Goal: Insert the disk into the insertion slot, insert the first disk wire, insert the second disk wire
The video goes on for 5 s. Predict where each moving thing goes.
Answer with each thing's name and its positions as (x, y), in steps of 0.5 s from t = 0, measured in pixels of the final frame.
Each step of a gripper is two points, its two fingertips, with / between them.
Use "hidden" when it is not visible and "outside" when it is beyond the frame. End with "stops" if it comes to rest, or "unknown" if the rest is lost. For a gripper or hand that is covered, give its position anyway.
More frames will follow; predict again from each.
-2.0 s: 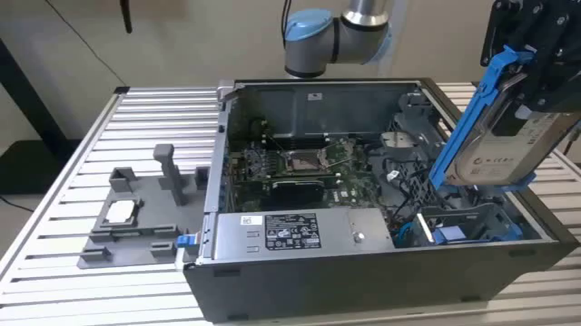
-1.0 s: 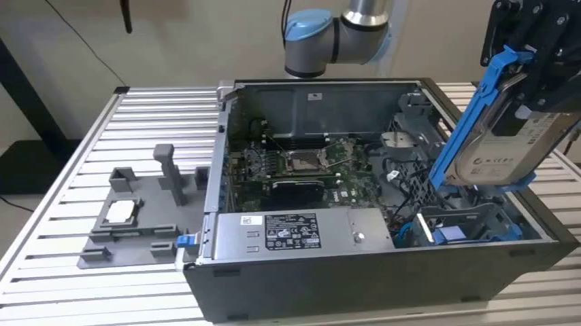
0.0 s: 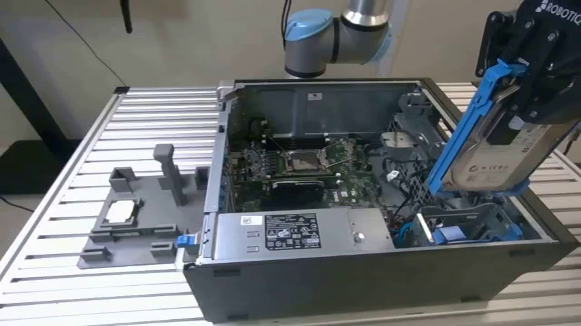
hard disk in blue caddy: (509, 136) (507, 141) (505, 147) (503, 152) (501, 157) (498, 162) (496, 166) (495, 168) (494, 172) (492, 176) (490, 180)
gripper: (482, 128)/(495, 142) (480, 134)/(492, 148) (478, 140)/(490, 154) (477, 144)/(490, 158) (476, 149)/(488, 164) (475, 154)/(487, 168) (474, 158)/(485, 172) (473, 161)/(484, 175) (472, 164)/(483, 178) (471, 167)/(482, 181) (468, 172)/(479, 186)

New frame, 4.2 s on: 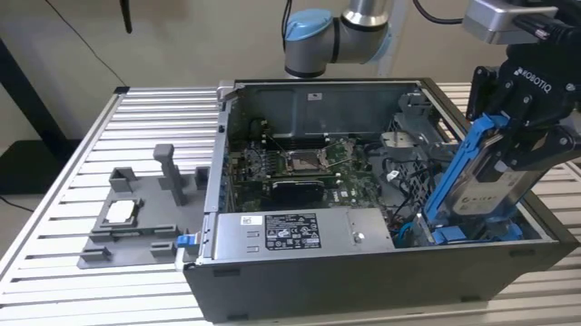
hard disk in blue caddy: (494, 173) (491, 177) (489, 182) (487, 186) (484, 190) (482, 194) (479, 198) (469, 217) (459, 236) stops
gripper: (472, 165)/(483, 179) (470, 169)/(481, 183) (467, 174)/(477, 188) (464, 179)/(474, 193) (460, 184)/(470, 198) (457, 189)/(467, 203) (455, 192)/(465, 206) (452, 197)/(461, 211) (451, 195)/(463, 213) (450, 192)/(465, 215) (452, 187)/(468, 210)

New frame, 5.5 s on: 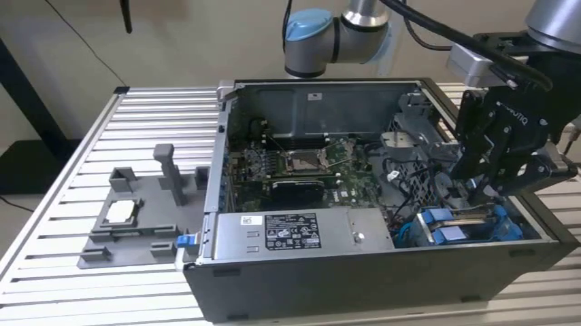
gripper: (458, 179)/(474, 202) (463, 176)/(480, 199) (467, 172)/(484, 195) (469, 169)/(486, 192) (468, 163)/(484, 185) (469, 160)/(486, 181) (468, 160)/(486, 181) (466, 161)/(485, 181) (466, 161)/(485, 181) (467, 163)/(482, 179) (469, 166)/(480, 178)

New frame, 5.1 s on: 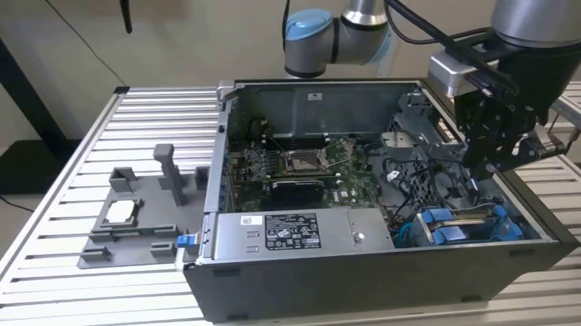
gripper: (469, 166)/(480, 178) (469, 167)/(479, 177) (471, 169)/(477, 175) (472, 169)/(476, 174) (473, 171)/(478, 176) (478, 174)/(483, 179) (476, 177)/(481, 182) (476, 179)/(480, 185) (476, 182)/(481, 188) (474, 185)/(478, 190) (472, 186)/(476, 192)

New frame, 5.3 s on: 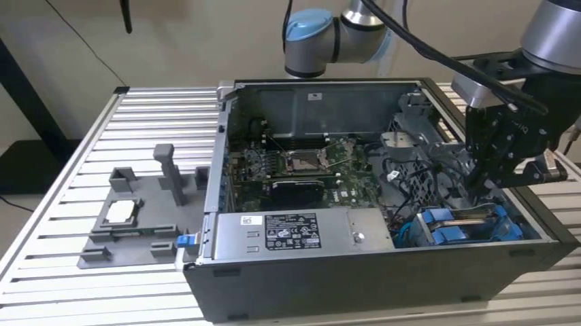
gripper: (472, 188)/(476, 193) (472, 190)/(476, 195) (473, 192)/(477, 198) (475, 194)/(479, 200) (475, 195)/(479, 200) (475, 195)/(479, 200) (475, 195)/(479, 200) (473, 196)/(477, 202) stops

